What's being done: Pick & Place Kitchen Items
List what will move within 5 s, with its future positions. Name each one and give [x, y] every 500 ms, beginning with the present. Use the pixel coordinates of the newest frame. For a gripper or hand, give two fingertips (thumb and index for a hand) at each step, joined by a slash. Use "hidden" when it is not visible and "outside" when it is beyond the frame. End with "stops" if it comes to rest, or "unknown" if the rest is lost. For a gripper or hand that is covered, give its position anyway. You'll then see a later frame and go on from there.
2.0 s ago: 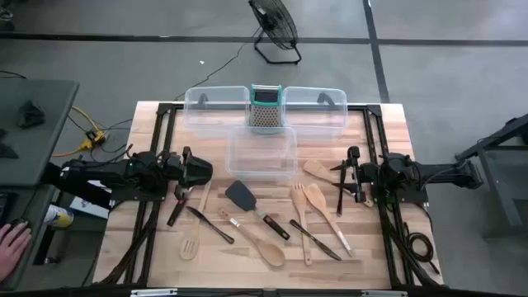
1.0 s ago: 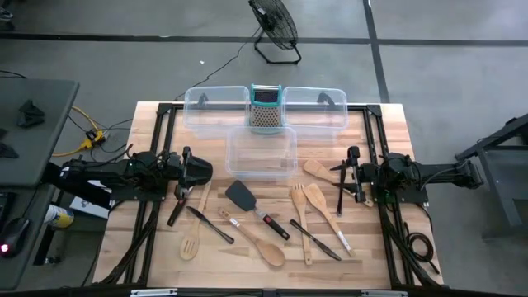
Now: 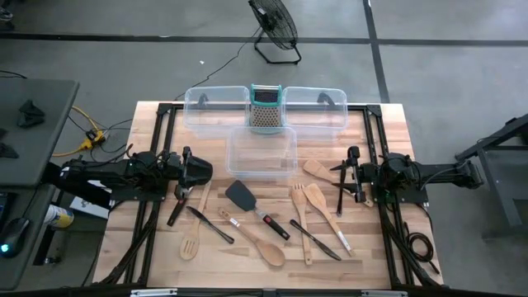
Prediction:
robot's right gripper: [331, 184]/[329, 171] [331, 184]/[329, 171] [331, 184]/[329, 171] [329, 175]/[330, 162] [329, 171]/[331, 158] [332, 173]/[330, 162] [331, 173]/[328, 167] [327, 169]/[329, 168] [335, 172]/[344, 172] [337, 188]/[348, 189] [336, 191]/[347, 193]

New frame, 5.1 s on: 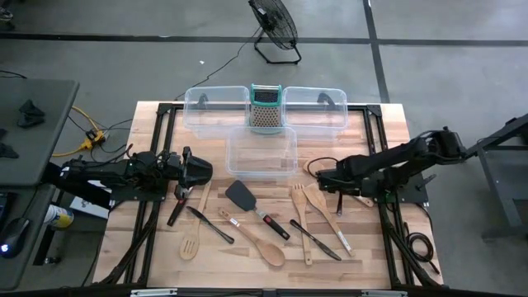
black table knife: [342, 188] [342, 188] [339, 187] [339, 187] [335, 183] [326, 166] [323, 133] [324, 102] [320, 103] [317, 104] [314, 106]
robot's right gripper: [336, 191]/[347, 192] [335, 191]/[345, 193] [339, 191]/[342, 191] [340, 191]/[341, 191] [336, 189]/[337, 190] [322, 175]/[323, 175] [319, 132]/[320, 131] [325, 103]/[326, 102] [322, 101]/[323, 100] [320, 104]/[321, 103] [317, 110]/[318, 109]

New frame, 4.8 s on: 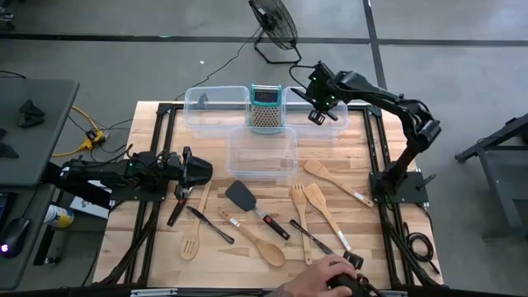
black table knife: [314, 104] [314, 109] [312, 111] [311, 111] [311, 112] [311, 113] [310, 123] stops
hand on the right: [350, 291]/[356, 276] [341, 279]/[347, 266] [337, 272]/[345, 261] [336, 271]/[343, 261] [336, 271]/[342, 261] [336, 271]/[342, 261] [337, 272]/[343, 261] [347, 280]/[353, 266] [355, 292]/[361, 284] outside outside
robot's right gripper: [318, 108]/[318, 107] [317, 113]/[318, 112] [316, 117]/[317, 117] [315, 118]/[316, 117] [315, 118]/[316, 117] [315, 118]/[316, 117] [314, 119]/[316, 116] [314, 116]/[318, 111] [312, 113]/[317, 109] [316, 142]/[318, 137] [327, 182]/[328, 175]

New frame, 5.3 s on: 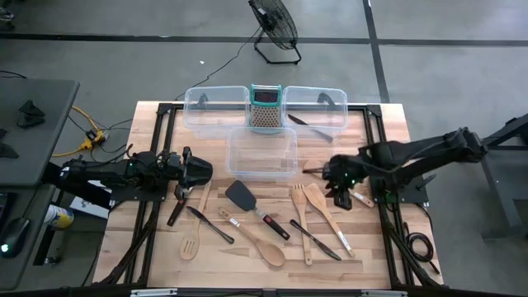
black table knife: [316, 240] [316, 240] [316, 240] [317, 239] [318, 238] [318, 238] [319, 238] [320, 236] [314, 230] [307, 224] [302, 212]
robot's right gripper: [325, 197]/[326, 190] [314, 221]/[315, 213] [314, 238]/[314, 230] [310, 240]/[311, 232] [310, 239]/[311, 231] [311, 236]/[313, 229] [312, 236]/[313, 229] [311, 234]/[312, 229] [312, 232]/[312, 231] [303, 232]/[304, 231] [293, 209]/[294, 208]

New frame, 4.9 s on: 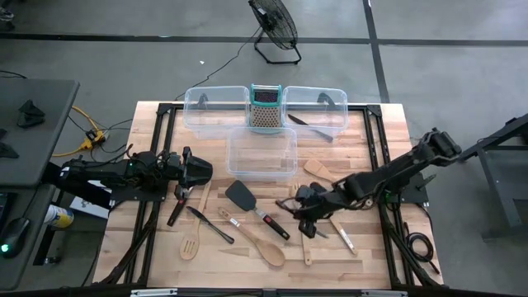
black table knife: [302, 219] [303, 181] [315, 134] [318, 106] [316, 105] [314, 108] [315, 109] [314, 110] [312, 111] stops
hand on the right: outside outside outside outside [361, 295]/[365, 291] [357, 295]/[362, 287] [357, 292]/[364, 284] [355, 291]/[364, 283] [350, 292]/[361, 282] stops
robot's right gripper: [294, 216]/[294, 214] [294, 179]/[294, 177] [306, 130]/[306, 128] [311, 103]/[312, 102] [309, 102]/[310, 101] [308, 107]/[309, 106] [312, 107]/[313, 106] [311, 109]/[312, 107] [307, 111]/[308, 110] stops

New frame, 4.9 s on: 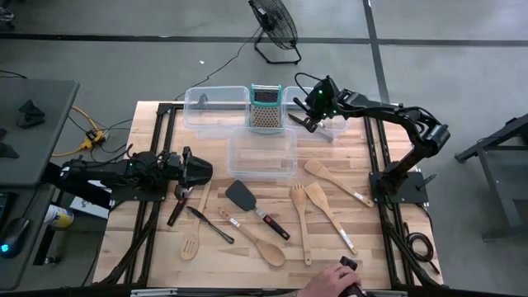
black table knife: [311, 114] [310, 122] stops
hand on the right: [347, 292]/[361, 281] [357, 295]/[366, 284] [369, 295]/[377, 292] outside outside outside outside outside outside outside outside
robot's right gripper: [309, 114]/[310, 112] [309, 114]/[312, 110] [312, 109]/[315, 105] [328, 130]/[331, 126] [338, 166]/[344, 158] [339, 178]/[346, 170] [341, 188]/[349, 179] [351, 196]/[359, 187] [353, 195]/[360, 186] [349, 196]/[356, 186] [349, 196]/[354, 189]

